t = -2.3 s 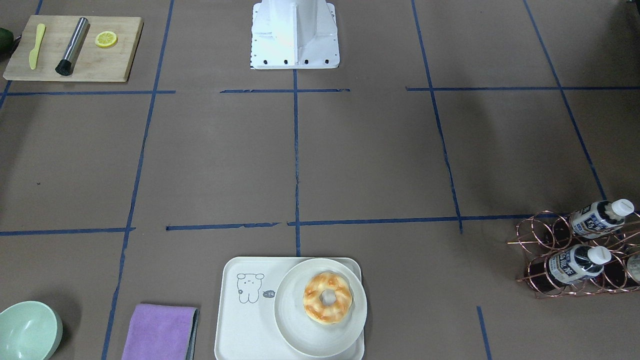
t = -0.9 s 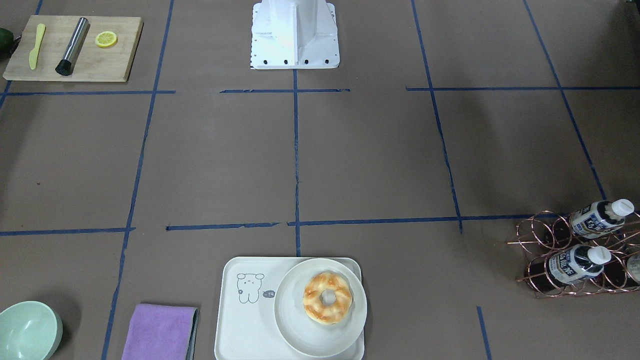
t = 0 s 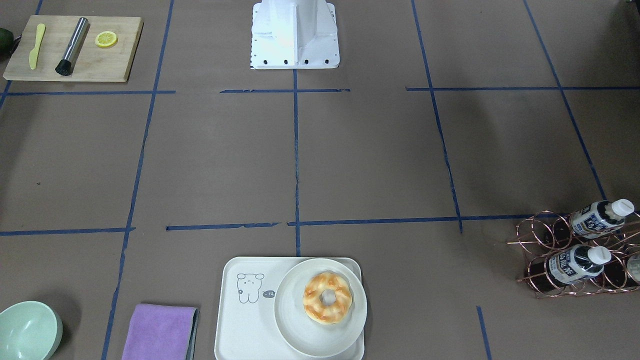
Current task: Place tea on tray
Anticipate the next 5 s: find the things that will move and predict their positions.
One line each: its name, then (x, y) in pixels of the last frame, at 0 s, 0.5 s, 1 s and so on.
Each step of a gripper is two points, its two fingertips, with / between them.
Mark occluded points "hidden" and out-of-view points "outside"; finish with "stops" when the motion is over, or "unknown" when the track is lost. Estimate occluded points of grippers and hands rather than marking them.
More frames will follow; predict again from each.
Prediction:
dark tea bottle with white cap: (592, 221) (592, 221) (592, 221) (592, 221) (592, 221) (592, 221) (592, 221) (596, 220) (602, 219) (601, 198) (599, 177)
robot's left gripper: outside outside outside outside outside/(609, 188) outside/(603, 208) (635, 213)/(609, 213) (628, 214)/(612, 213) outside/(634, 211) outside outside

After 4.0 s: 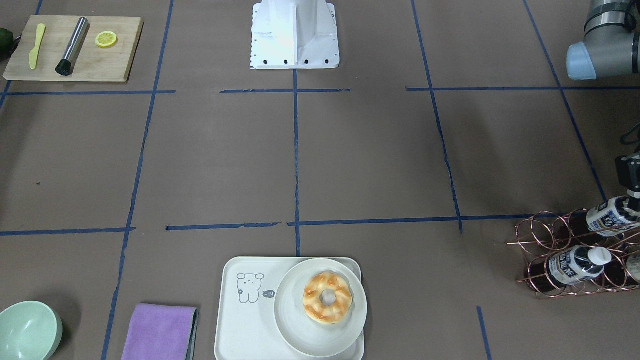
dark tea bottle with white cap: (602, 219) (601, 198) (599, 177) (584, 159) (485, 156) (387, 153) (334, 155) (315, 160) (300, 163) stops
robot's left gripper: outside/(634, 211) outside outside outside (527, 129)/(509, 128) (396, 129)/(379, 128) (335, 141)/(319, 140) (312, 149)/(296, 148) (311, 149)/(296, 149) (308, 146)/(292, 145) (308, 145)/(293, 145)

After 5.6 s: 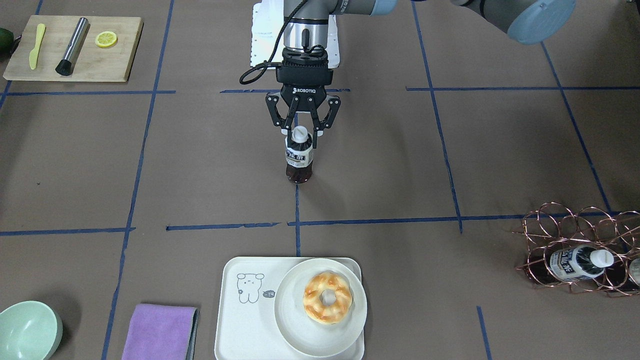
robot's left gripper: (311, 146)/(294, 145) (324, 139)/(283, 136) (345, 123)/(302, 118) (424, 134)/(380, 134) (508, 140)/(463, 140) (549, 126)/(504, 124) (554, 121)/(510, 119) stops
robot's right gripper: outside outside outside outside outside (152, 149)/(108, 154) (266, 126)/(222, 130) (312, 132)/(269, 134) (318, 131)/(280, 132) (319, 137)/(291, 137) (312, 138)/(289, 137)

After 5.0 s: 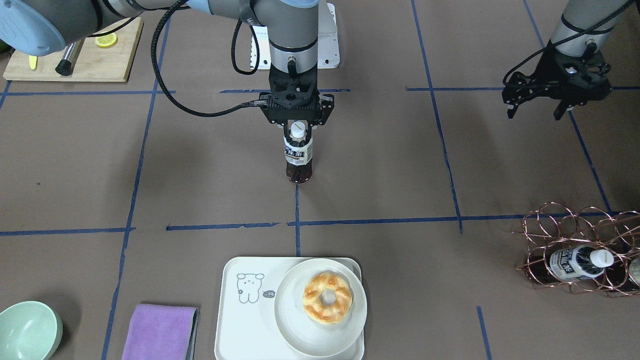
dark tea bottle with white cap: (298, 155) (293, 149) (268, 196) (240, 252) (231, 284) (236, 296) stops
robot's left gripper: (554, 118)/(511, 116) (553, 118)/(510, 116) (553, 118)/(510, 116) (554, 118)/(510, 116) (556, 114)/(512, 112) (558, 112)/(513, 109) (558, 112)/(514, 109) (558, 112)/(514, 109) (558, 112)/(514, 109) (563, 111)/(518, 109) (610, 106)/(566, 103)
robot's right gripper: (312, 138)/(289, 137) (302, 130)/(287, 129) (278, 159)/(261, 158) (242, 234)/(223, 232) (226, 274)/(207, 273) (232, 281)/(213, 280) (234, 280)/(215, 279) (235, 279)/(216, 278) (247, 279)/(203, 278) (233, 259)/(180, 259) (135, 183)/(81, 189)

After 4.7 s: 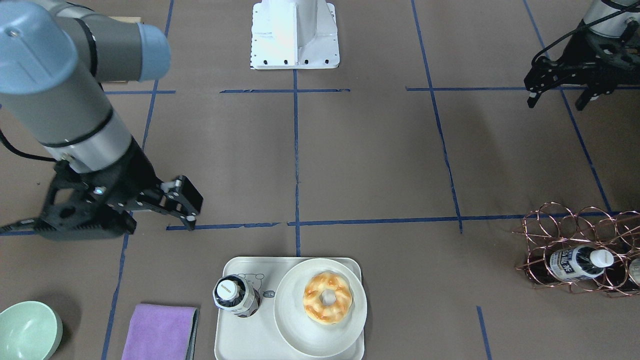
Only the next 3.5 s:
robot's left gripper: (577, 108)/(532, 106) (638, 110)/(596, 107) outside outside outside stops
robot's right gripper: (194, 227)/(140, 230) (98, 163)/(46, 169) outside outside outside outside outside outside

